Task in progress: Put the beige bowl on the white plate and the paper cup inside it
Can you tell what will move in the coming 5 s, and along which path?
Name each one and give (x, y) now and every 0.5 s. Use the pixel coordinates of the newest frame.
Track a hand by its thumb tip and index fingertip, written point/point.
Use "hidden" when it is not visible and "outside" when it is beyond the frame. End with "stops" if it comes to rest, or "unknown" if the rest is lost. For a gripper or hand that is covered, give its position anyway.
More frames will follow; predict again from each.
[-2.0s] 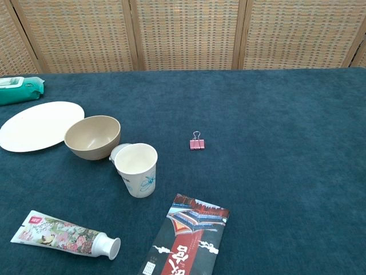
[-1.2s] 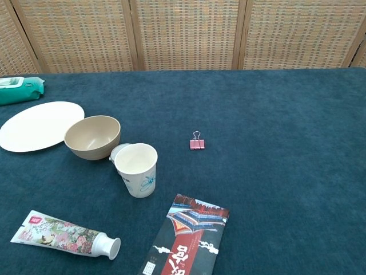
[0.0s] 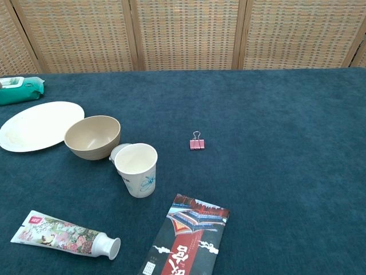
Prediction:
beige bowl: (92, 137) (92, 137) (92, 137) (92, 137) (90, 128) (68, 88) (22, 95) (20, 116) (30, 116) stops
five-fingered robot hand: (0, 117)/(1, 87) (21, 142)/(37, 115) (49, 151)/(63, 129) (73, 154)/(80, 144) (74, 142)/(77, 135) (51, 101)/(51, 95) (1, 109)/(2, 103) (0, 129)/(2, 123) (16, 129)/(17, 122) (18, 137)/(31, 111) (19, 120)/(40, 76)

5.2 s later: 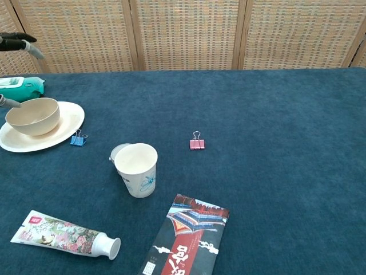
white paper cup with blue flower: (137, 170) (137, 170) (137, 170) (137, 169) (134, 151) (108, 98) (48, 69) (9, 78) (9, 96) (16, 103) (22, 106)
five-fingered robot hand: (21, 105)/(43, 58) (69, 125)/(97, 84) (103, 165)/(123, 136) (113, 173)/(125, 153) (122, 161)/(121, 151) (102, 117)/(93, 109) (40, 87)/(31, 78) (4, 95)/(1, 84) (2, 110)/(0, 100) (7, 117)/(1, 109) (9, 121)/(8, 111)

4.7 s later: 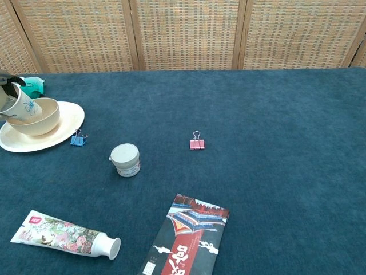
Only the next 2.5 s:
white paper cup with blue flower: (18, 104) (24, 108) (29, 110) stops
five-fingered robot hand: (9, 117)/(2, 111) (9, 124)/(12, 111) (12, 122)/(20, 107) (13, 107)/(24, 89) outside outside

